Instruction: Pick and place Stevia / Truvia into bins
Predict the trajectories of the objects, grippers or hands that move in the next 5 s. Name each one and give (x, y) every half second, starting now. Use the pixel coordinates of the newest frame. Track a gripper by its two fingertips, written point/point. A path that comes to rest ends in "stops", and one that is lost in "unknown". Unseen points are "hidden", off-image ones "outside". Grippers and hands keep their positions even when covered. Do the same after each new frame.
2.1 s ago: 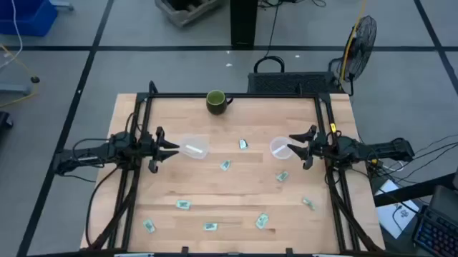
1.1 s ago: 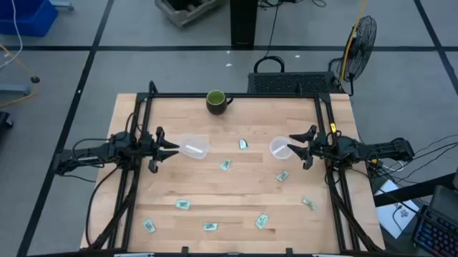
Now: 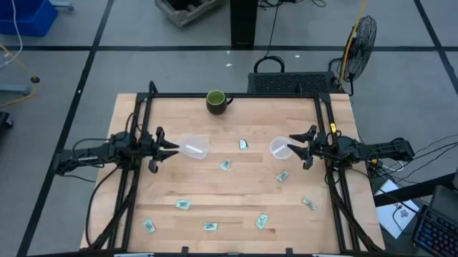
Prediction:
robot's left gripper: (180, 147)/(179, 152) (180, 147)/(179, 152) (180, 147)/(179, 152) (180, 147)/(179, 152) (179, 147)/(179, 152) (179, 147)/(179, 152) (177, 131)/(178, 134) (177, 131)/(178, 135) (177, 132)/(178, 135) (179, 136)/(179, 139) (183, 151)/(182, 155)

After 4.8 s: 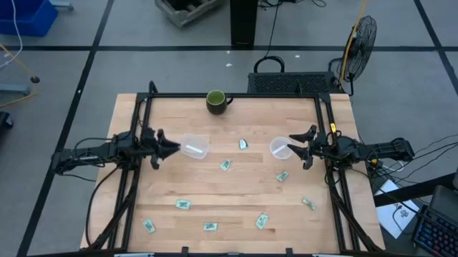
robot's left gripper: (181, 147)/(180, 150) (184, 149)/(184, 153) (185, 139)/(185, 144) (186, 137)/(187, 142) (186, 137)/(187, 142) stops
robot's right gripper: (288, 146)/(289, 138) (290, 139)/(293, 131) (297, 128)/(301, 121) (290, 144)/(291, 134) (278, 167)/(277, 157) (298, 208)/(297, 201) (309, 210)/(313, 205) (309, 205)/(313, 200) (309, 205)/(312, 199) (312, 203)/(314, 200) (303, 201)/(303, 201)

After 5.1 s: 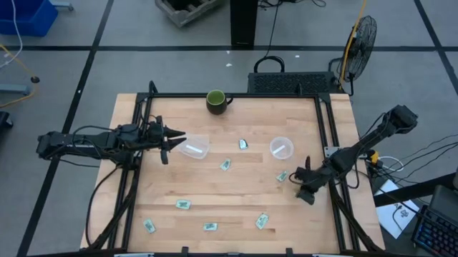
robot's left gripper: (186, 133)/(187, 138) (186, 133)/(187, 138) (186, 132)/(187, 137) (186, 132)/(187, 137) (186, 133)/(187, 138) (186, 133)/(187, 138) (183, 153)/(183, 157) (175, 193)/(174, 196) (161, 215)/(163, 218) (163, 220)/(164, 222) (148, 219)/(152, 222)
robot's right gripper: (296, 196)/(296, 196) (281, 156)/(281, 156) (288, 129)/(289, 129) (284, 144)/(284, 144) (281, 147)/(281, 146) (281, 142)/(282, 138) (266, 133)/(267, 130) (257, 140)/(258, 136) (257, 141)/(258, 138) (258, 136)/(258, 132) (257, 136)/(258, 133)

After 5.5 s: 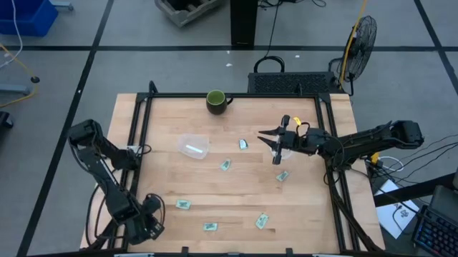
robot's left gripper: (149, 224)/(152, 227) (148, 226)/(152, 229) (145, 225)/(150, 232) (152, 211)/(157, 219) (162, 199)/(165, 206) (166, 200)/(166, 201) (176, 151)/(177, 152) (196, 142)/(197, 142) (193, 146)/(194, 147) (194, 146)/(195, 149) (196, 143)/(199, 148)

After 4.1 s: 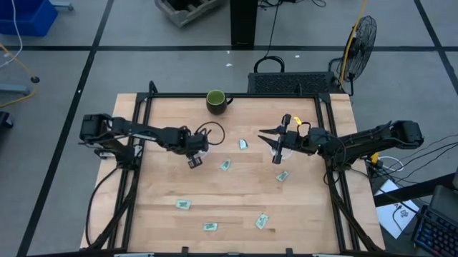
robot's left gripper: (194, 147)/(195, 148) (194, 145)/(196, 149) (196, 143)/(199, 148) (198, 155)/(200, 160) (193, 179)/(192, 185) (187, 196)/(187, 202) (185, 198)/(185, 206) (185, 196)/(184, 208) (184, 199)/(183, 208) (191, 190)/(191, 192) (198, 155)/(198, 156)
robot's right gripper: (258, 134)/(259, 130) (258, 134)/(259, 130) (258, 135)/(259, 131) (258, 134)/(258, 131) (255, 145)/(256, 142) stops

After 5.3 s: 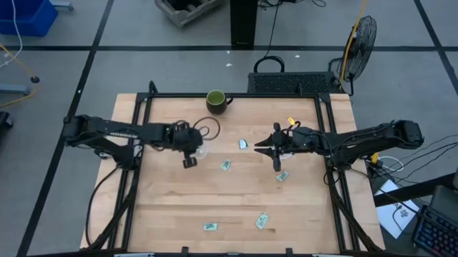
robot's left gripper: (198, 146)/(198, 147) (199, 145)/(199, 147) (200, 145)/(200, 149) (200, 140)/(201, 145) (204, 135)/(205, 140) stops
robot's right gripper: (255, 148)/(255, 145) (255, 149)/(255, 145) (255, 149)/(255, 145) (247, 145)/(248, 138) (243, 141)/(246, 134) (243, 139)/(246, 133) (241, 141)/(243, 135) (242, 141)/(244, 135) (239, 138)/(240, 137) (241, 142)/(242, 139) (241, 141)/(243, 134)

